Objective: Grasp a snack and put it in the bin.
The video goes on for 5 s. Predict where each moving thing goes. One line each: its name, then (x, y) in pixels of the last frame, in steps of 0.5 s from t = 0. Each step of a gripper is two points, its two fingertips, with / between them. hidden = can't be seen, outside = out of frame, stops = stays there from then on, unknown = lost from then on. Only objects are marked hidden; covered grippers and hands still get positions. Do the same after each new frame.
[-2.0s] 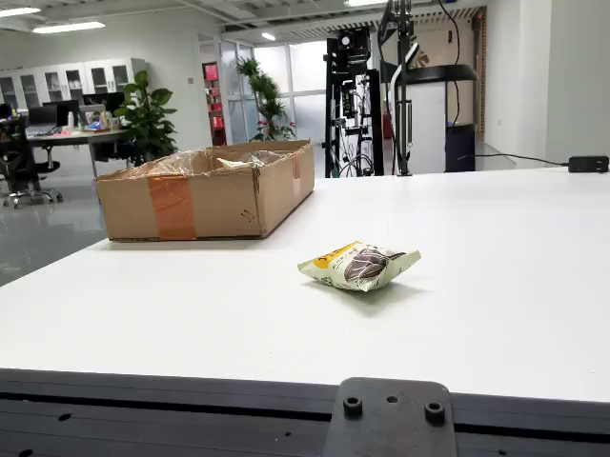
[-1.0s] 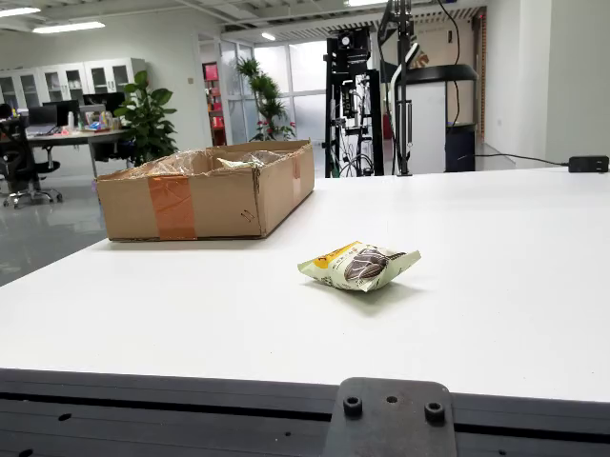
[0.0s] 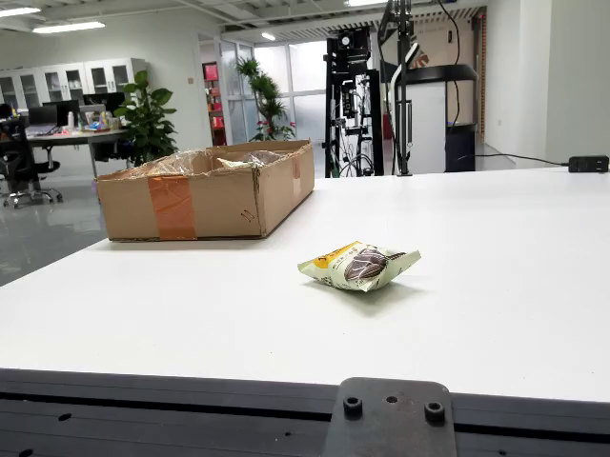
pale green snack bag: (358, 266) (358, 266) (358, 266) (358, 266) (358, 266) (358, 266) (358, 266) (360, 265) (365, 265) (367, 222) (335, 136)
red robot gripper: outside (222, 44)/(284, 15) (266, 124)/(332, 87) (343, 181)/(396, 143) (354, 222)/(399, 187) (332, 254)/(376, 220) (336, 276)/(380, 241) (344, 290)/(384, 255) (358, 295)/(388, 261) (365, 251)/(389, 219) (338, 159)/(360, 133)

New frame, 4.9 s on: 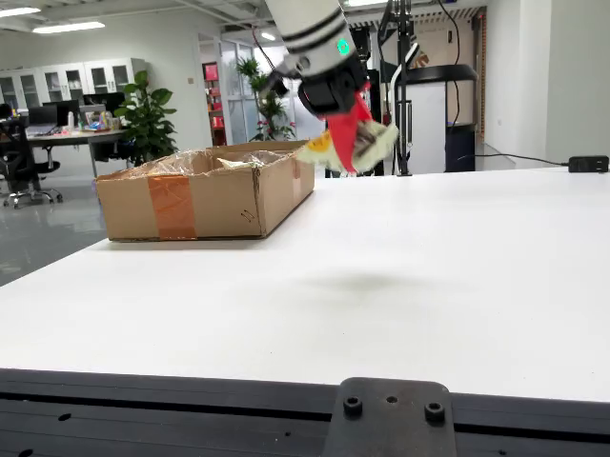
pale green snack bag: (349, 148) (277, 88) (226, 70) (223, 75) (233, 136) (235, 151) stops
red robot gripper: (351, 171)/(374, 145) (285, 109)/(303, 87) (236, 88)/(252, 70) (232, 92)/(244, 72) (241, 99)/(253, 76) (297, 70)/(303, 56) (312, 47)/(316, 38) (313, 29)/(318, 22) (315, 11)/(319, 7) outside outside

